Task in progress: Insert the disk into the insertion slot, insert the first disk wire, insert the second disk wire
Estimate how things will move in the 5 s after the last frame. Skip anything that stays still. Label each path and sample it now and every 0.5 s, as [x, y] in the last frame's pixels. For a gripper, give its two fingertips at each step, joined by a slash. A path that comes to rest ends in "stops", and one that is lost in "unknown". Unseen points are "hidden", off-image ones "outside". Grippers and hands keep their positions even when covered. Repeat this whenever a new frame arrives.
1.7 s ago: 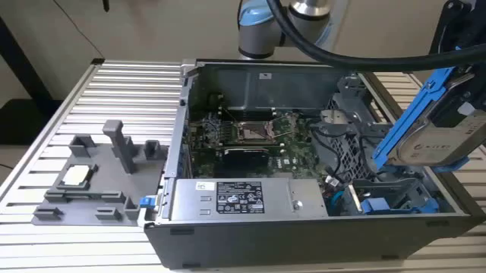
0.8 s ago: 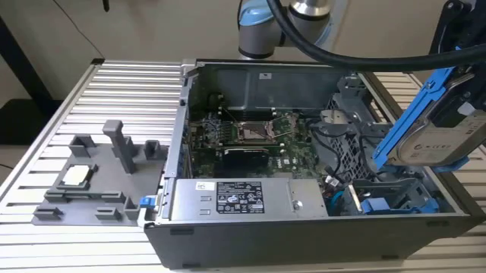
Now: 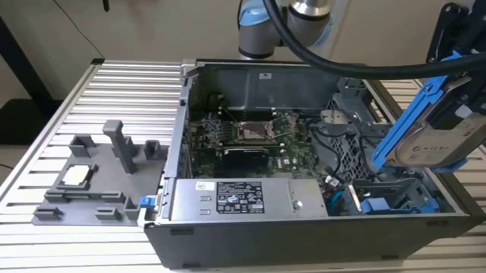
hard disk in blue caddy: [436, 121] [432, 125] [428, 129] [424, 133] [419, 139] [415, 146] [412, 151] [408, 157] [404, 161] [401, 165] [398, 170]
gripper: [427, 111]/[440, 125] [423, 114]/[435, 129] [419, 119]/[431, 134] [415, 125]/[427, 140] [412, 132]/[423, 146] [409, 138]/[420, 152] [407, 142]/[418, 157] [404, 146]/[414, 160] [400, 150]/[410, 164] [398, 154]/[407, 168] [395, 158]/[404, 172]

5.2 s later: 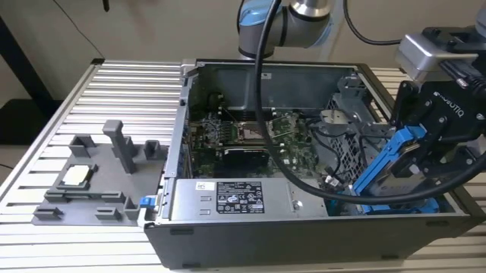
hard disk in blue caddy: [397, 171] [395, 174] [394, 176] [392, 178] [390, 180] [390, 180] [390, 180] [390, 180] [389, 184] [387, 188] [386, 193]
gripper: [393, 159]/[402, 173] [391, 163]/[399, 177] [388, 167]/[396, 181] [387, 169]/[395, 182] [386, 166]/[396, 184] [385, 164]/[398, 186] [386, 167]/[396, 184] [386, 169]/[394, 182] [384, 167]/[391, 180] stops

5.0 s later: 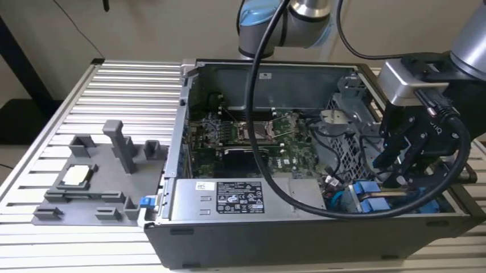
gripper: [383, 164]/[393, 183] [389, 156]/[400, 174] [395, 148]/[407, 167] [395, 148]/[407, 166] [399, 143]/[410, 162] [404, 139]/[415, 157] [401, 140]/[413, 158] [401, 135]/[413, 153] stops

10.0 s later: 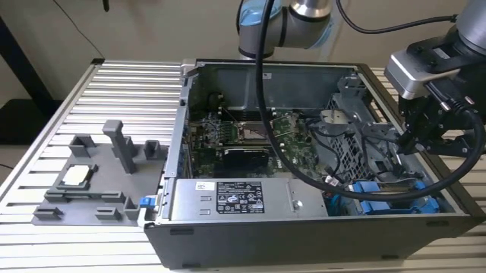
black disk wire: [373, 148] [373, 149] [373, 150] [373, 151] [373, 152] [374, 153] [375, 154] [377, 155] [378, 156] stops
gripper: [407, 144]/[411, 149] [407, 147]/[411, 152] [405, 148]/[408, 154] [405, 152]/[409, 157] [404, 156]/[408, 161] [404, 160]/[408, 165] [405, 163]/[409, 168] [406, 166]/[410, 172] [407, 169]/[411, 174] [406, 171]/[409, 177] [409, 174]/[412, 179]

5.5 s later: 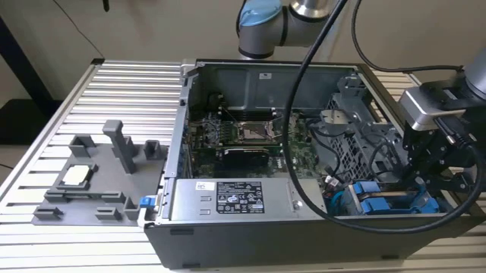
gripper: [407, 175]/[411, 181] [406, 174]/[409, 179] [407, 175]/[410, 180] [405, 177]/[409, 183] [404, 179]/[407, 185] [403, 179]/[407, 185] [409, 170]/[415, 180] [417, 161]/[423, 171] [422, 155]/[429, 165] [420, 154]/[427, 163] [415, 148]/[421, 158]

